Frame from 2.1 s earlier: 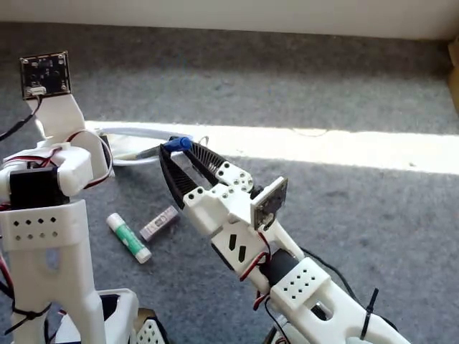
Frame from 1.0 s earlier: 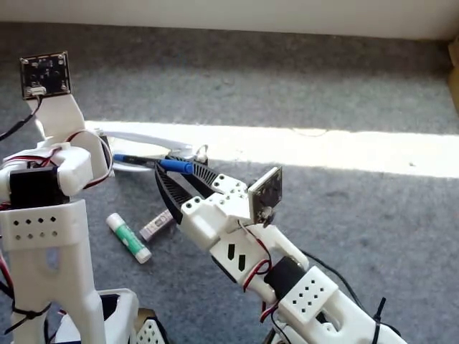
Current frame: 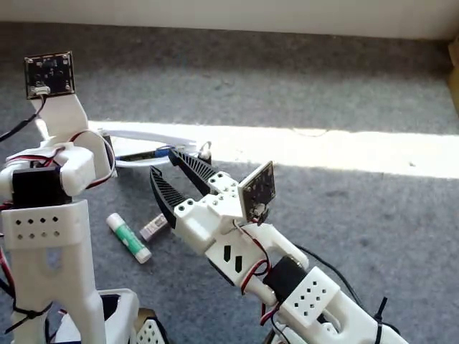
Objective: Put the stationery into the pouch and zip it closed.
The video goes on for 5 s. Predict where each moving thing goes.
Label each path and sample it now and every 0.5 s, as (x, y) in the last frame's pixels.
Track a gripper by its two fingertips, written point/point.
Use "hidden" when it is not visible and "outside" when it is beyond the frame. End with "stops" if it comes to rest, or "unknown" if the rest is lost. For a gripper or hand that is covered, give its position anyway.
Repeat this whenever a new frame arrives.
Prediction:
blue marker pen: (146, 155) (138, 150) hidden hidden hidden (75, 151) (75, 152) (75, 152) (75, 152) (76, 153) (79, 153)
lilac rectangular eraser: (159, 223) (159, 223) (159, 223) (159, 223) (159, 223) (159, 223) (159, 223) (159, 223) (160, 224) (164, 227) (171, 231)
translucent white zipper pouch: (146, 149) (139, 144) (128, 140) (110, 135) (91, 139) (72, 143) (72, 144) stops
left gripper: (99, 145)/(105, 145) (90, 143)/(95, 143) (78, 143)/(84, 141) (60, 143)/(65, 141) (43, 150)/(49, 148) (27, 157)/(32, 154) (27, 158)/(32, 155) (27, 158)/(32, 156) (27, 159)/(33, 156) (28, 159)/(34, 156) (31, 158)/(37, 155)
right gripper: (151, 167)/(171, 149) (166, 176)/(186, 161) (178, 167)/(200, 155) (162, 186)/(186, 182) (157, 204)/(181, 197) (152, 222)/(176, 212) (151, 224)/(174, 213) (153, 224)/(176, 214) (156, 221)/(178, 215) (157, 219)/(178, 216) (164, 220)/(180, 219)

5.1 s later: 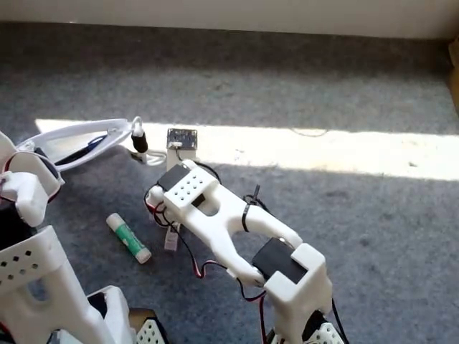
blue marker pen: (80, 153) (97, 150) (117, 150) (119, 154) stops
lilac rectangular eraser: (173, 231) (168, 219) (177, 191) (167, 152) (145, 118) (129, 140) (124, 140) (125, 143) (124, 145) (110, 154) (100, 160)
translucent white zipper pouch: (75, 145) (94, 145) (114, 145) (116, 149) stops
left gripper: (32, 158)/(37, 155) (49, 154)/(55, 152) (69, 152)/(75, 150) (72, 156)/(77, 154) stops
right gripper: (166, 220)/(181, 219) (160, 205)/(176, 204) (169, 171)/(186, 169) (159, 130)/(179, 125) (138, 102)/(159, 92) (122, 133)/(138, 119) (117, 135)/(132, 121) (117, 136)/(131, 123) (118, 137)/(132, 123) (124, 144)/(138, 131) (128, 148)/(142, 136)

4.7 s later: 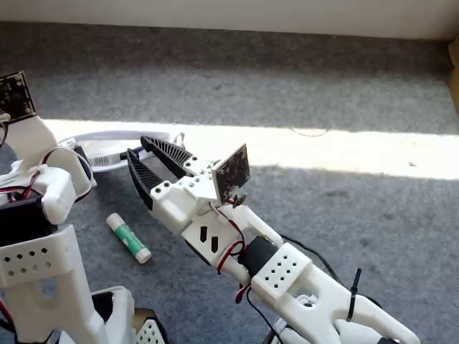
blue marker pen: (121, 156) (121, 156) (103, 157) (75, 160) (61, 161) (61, 161) (61, 161) (61, 161) (90, 154) (119, 147) (140, 147)
lilac rectangular eraser: (100, 160) (100, 160) (84, 163) (59, 167) (47, 168) (47, 168) (47, 168) (47, 168) (75, 160) (102, 152) (122, 151)
green and white glue stick: (129, 238) (129, 238) (129, 238) (129, 238) (129, 238) (129, 238) (129, 238) (130, 238) (169, 234) (209, 231) (240, 232)
translucent white zipper pouch: (118, 150) (118, 150) (99, 150) (72, 150) (59, 150) (59, 150) (59, 150) (59, 150) (86, 147) (114, 143) (134, 143)
left gripper: (72, 156)/(77, 154) (72, 156)/(77, 154) (54, 158)/(60, 156) (27, 161)/(33, 158) (13, 166)/(19, 163) (13, 166)/(19, 163) (13, 166)/(19, 163) (13, 166)/(19, 163) (41, 159)/(47, 156) (70, 151)/(75, 149) (91, 149)/(97, 147)
right gripper: (128, 148)/(142, 136) (128, 148)/(142, 136) (138, 154)/(153, 142) (141, 179)/(155, 167) (133, 232)/(146, 220) (124, 247)/(140, 235) (125, 248)/(142, 236) (128, 247)/(141, 239) (167, 245)/(180, 236) (207, 242)/(220, 234) (236, 242)/(251, 234)

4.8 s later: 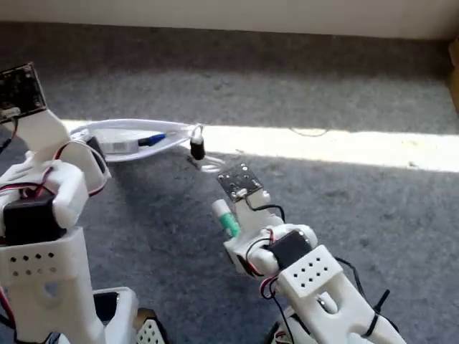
blue marker pen: (136, 143) (145, 151) (150, 156) (149, 156) (148, 156) (148, 156) (148, 156) (148, 156) (148, 156) hidden hidden
lilac rectangular eraser: (118, 148) (128, 155) (133, 159) stops
green and white glue stick: (232, 229) (251, 236) (262, 241) (263, 242) (264, 242) (263, 242) (262, 227) (238, 199) (197, 166) (170, 140) (161, 137)
translucent white zipper pouch: (131, 140) (139, 148) (144, 153) stops
left gripper: (87, 146)/(93, 145) (97, 152)/(103, 151) (103, 156)/(109, 155) stops
right gripper: (230, 240)/(244, 232) (245, 245)/(262, 238) (254, 244)/(272, 238) (252, 236)/(270, 230) (250, 229)/(267, 223) (250, 227)/(266, 221) (247, 208)/(264, 203) (222, 181)/(241, 173) (182, 153)/(202, 143) (160, 124)/(181, 111) (153, 123)/(173, 109)

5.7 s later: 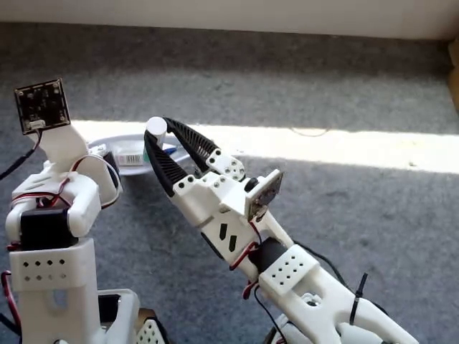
blue marker pen: (148, 156) hidden (146, 155) (146, 155) (146, 155) (146, 155) (145, 155) (146, 155) (177, 148) hidden (242, 145)
green and white glue stick: (152, 142) (146, 158) (134, 158) (129, 158) (129, 158) (129, 158) (129, 158) (130, 157) (161, 143) (214, 140) (252, 153)
translucent white zipper pouch: (142, 154) (142, 154) (140, 154) (140, 154) (140, 154) (140, 154) (140, 154) (142, 153) (175, 153) (218, 139) (268, 154)
left gripper: (102, 158)/(108, 158) (102, 158)/(108, 158) (101, 159)/(107, 158) (100, 159)/(106, 158) (100, 159)/(106, 158) (100, 159)/(106, 158) (101, 159)/(107, 158) (105, 157)/(110, 157) (146, 137)/(152, 140) (201, 125)/(240, 148) (204, 129)/(245, 153)
right gripper: (146, 130)/(164, 118) (152, 129)/(171, 112) (182, 136)/(203, 122) (195, 151)/(217, 139) (195, 171)/(219, 163) (194, 162)/(215, 154) (194, 161)/(210, 154) (199, 165)/(212, 159) (217, 193)/(231, 186) (220, 215)/(234, 208) (235, 206)/(249, 199)

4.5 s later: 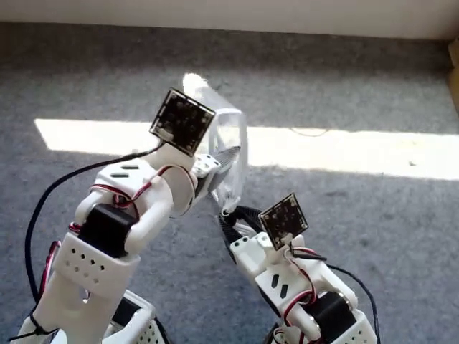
blue marker pen: hidden (242, 145) (247, 145) (248, 148) (249, 147) (247, 153) (246, 158) (245, 158) (244, 159) (242, 160) (239, 165)
green and white glue stick: (214, 140) (252, 153) (257, 151) (258, 151) (259, 151) (257, 157) (255, 162) (254, 163) (253, 162) (252, 161) (248, 167)
translucent white zipper pouch: (218, 139) (268, 154) (273, 150) (273, 150) (272, 152) (270, 159) (269, 163) (268, 163) (267, 162) (265, 161) (262, 165)
left gripper: (201, 125)/(240, 148) (204, 129)/(245, 153) (206, 148)/(226, 189) (214, 176)/(234, 219) (226, 175)/(238, 218) (235, 177)/(243, 216) (244, 182)/(246, 208) (250, 185)/(248, 200) (248, 184)/(247, 198) (245, 182)/(245, 197) (239, 186)/(238, 199)
right gripper: (220, 215)/(234, 208) (235, 206)/(249, 199) (245, 204)/(258, 199) (252, 206)/(265, 199) (252, 202)/(265, 194) (248, 206)/(262, 199) (245, 209)/(259, 203) (249, 203)/(263, 197) (274, 183)/(288, 176) (305, 164)/(319, 159) (335, 152)/(351, 149)

